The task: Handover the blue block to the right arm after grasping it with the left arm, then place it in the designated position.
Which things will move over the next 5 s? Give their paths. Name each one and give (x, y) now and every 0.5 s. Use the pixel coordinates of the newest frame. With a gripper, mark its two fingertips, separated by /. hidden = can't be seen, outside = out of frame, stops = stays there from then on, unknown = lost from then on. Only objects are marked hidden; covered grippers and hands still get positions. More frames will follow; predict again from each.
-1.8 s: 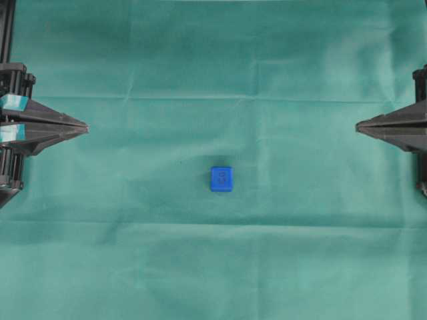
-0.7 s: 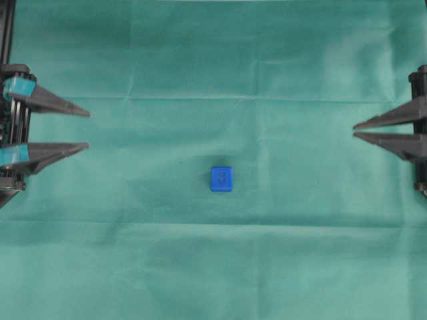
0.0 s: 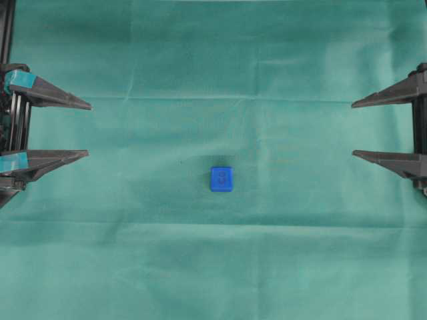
robot's left gripper: (90, 97)/(82, 162) (89, 95)/(82, 161) (113, 94)/(107, 160) (186, 93)/(183, 160) (232, 95)/(232, 161) (231, 104)/(231, 166) (226, 120)/(226, 178) (226, 120)/(226, 179) (226, 120)/(226, 179) (226, 122)/(226, 181) (230, 128)/(230, 185)
robot's right gripper: (362, 160)/(356, 99) (362, 160)/(356, 99) (360, 160)/(354, 99) (360, 160)/(354, 99) (358, 160)/(352, 100) (356, 161)/(350, 101) (353, 162)/(348, 102) stops

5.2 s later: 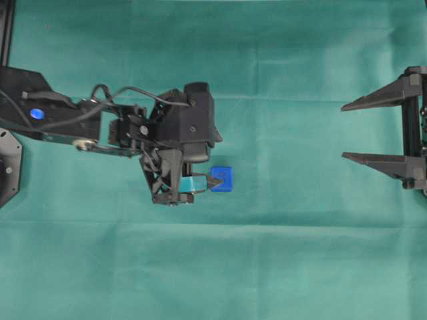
blue block: (222, 179) (222, 179) (222, 179) (222, 179) (222, 179) (219, 174) (217, 160) (214, 149) stops
robot's left gripper: (234, 136)/(234, 190) (236, 152)/(237, 199) (239, 159)/(240, 204) (240, 168)/(241, 196) (240, 172)/(241, 192) (238, 167)/(238, 189) (237, 150)/(237, 176) (234, 137)/(234, 165) stops

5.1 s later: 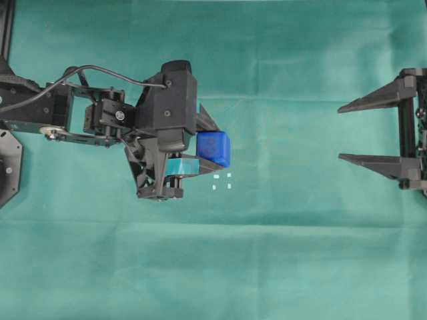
blue block: (213, 149) (213, 148) (209, 141) (196, 135) stops
robot's left gripper: (234, 136)/(233, 165) (233, 136)/(233, 164) (227, 127)/(227, 157) (214, 119)/(213, 151) stops
robot's right gripper: (346, 163)/(341, 105) (346, 164)/(341, 105) (346, 164)/(341, 105) (346, 164)/(341, 106) (346, 164)/(341, 106) (346, 165)/(341, 106) (346, 159)/(345, 93) (340, 152)/(344, 107) (339, 155)/(346, 117) stops

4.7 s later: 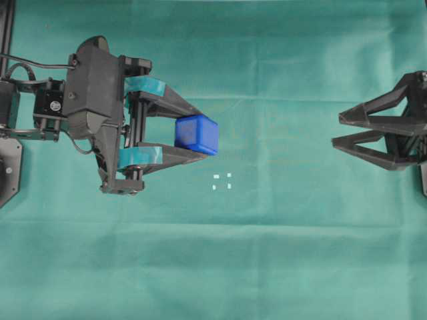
blue block: (196, 135) (196, 135) (196, 135) (196, 135) (195, 135) (195, 134) (195, 133) (198, 132) (213, 129) (228, 127) (239, 127)
robot's left gripper: (214, 119)/(212, 151) (214, 119)/(212, 151) (214, 119)/(212, 151) (213, 119)/(212, 151) (213, 120)/(212, 151) (213, 120)/(212, 151) (213, 118)/(212, 150) (213, 118)/(212, 150) (214, 105)/(211, 171) (206, 101)/(203, 168) (189, 98)/(186, 165)
robot's right gripper: (338, 155)/(345, 118) (337, 157)/(343, 120) (317, 159)/(318, 123) (257, 167)/(247, 131) (208, 168)/(190, 135) (198, 163)/(178, 131) (195, 154)/(183, 135) (195, 154)/(183, 135) (195, 152)/(183, 133) (205, 153)/(194, 133) (243, 148)/(235, 128)

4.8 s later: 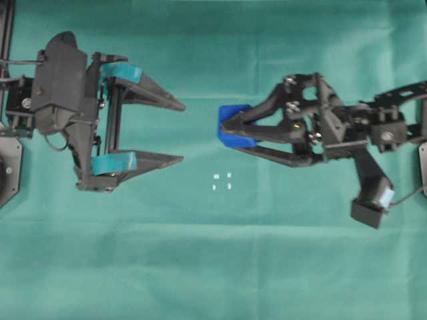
blue block: (238, 126) (242, 128) (247, 129) (251, 131) (252, 131) (252, 132) (252, 132) (252, 132) (260, 135) (269, 141) (268, 143)
robot's right gripper: (236, 150)/(227, 130) (243, 150)/(235, 125) (245, 154)/(239, 116) (247, 156)/(243, 118) (247, 156)/(244, 119) (247, 157)/(244, 119) (248, 156)/(244, 119) (248, 157)/(244, 119) (250, 157)/(248, 121) (260, 164)/(261, 130) (259, 166)/(261, 132)

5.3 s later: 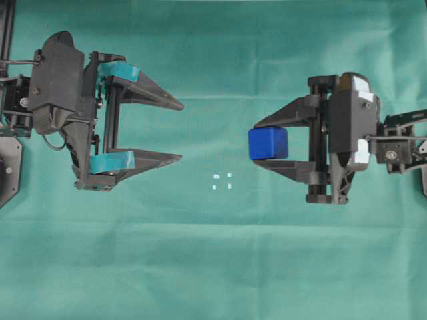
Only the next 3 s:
blue block: (268, 143) (249, 156) (231, 168) (213, 180) (212, 180) (214, 179) (224, 179)
robot's right gripper: (259, 166)/(260, 133) (236, 190)/(236, 159) (212, 198)/(212, 172) (203, 199)/(204, 175) (202, 199)/(202, 175) (203, 199)/(204, 175) (203, 202)/(206, 163)

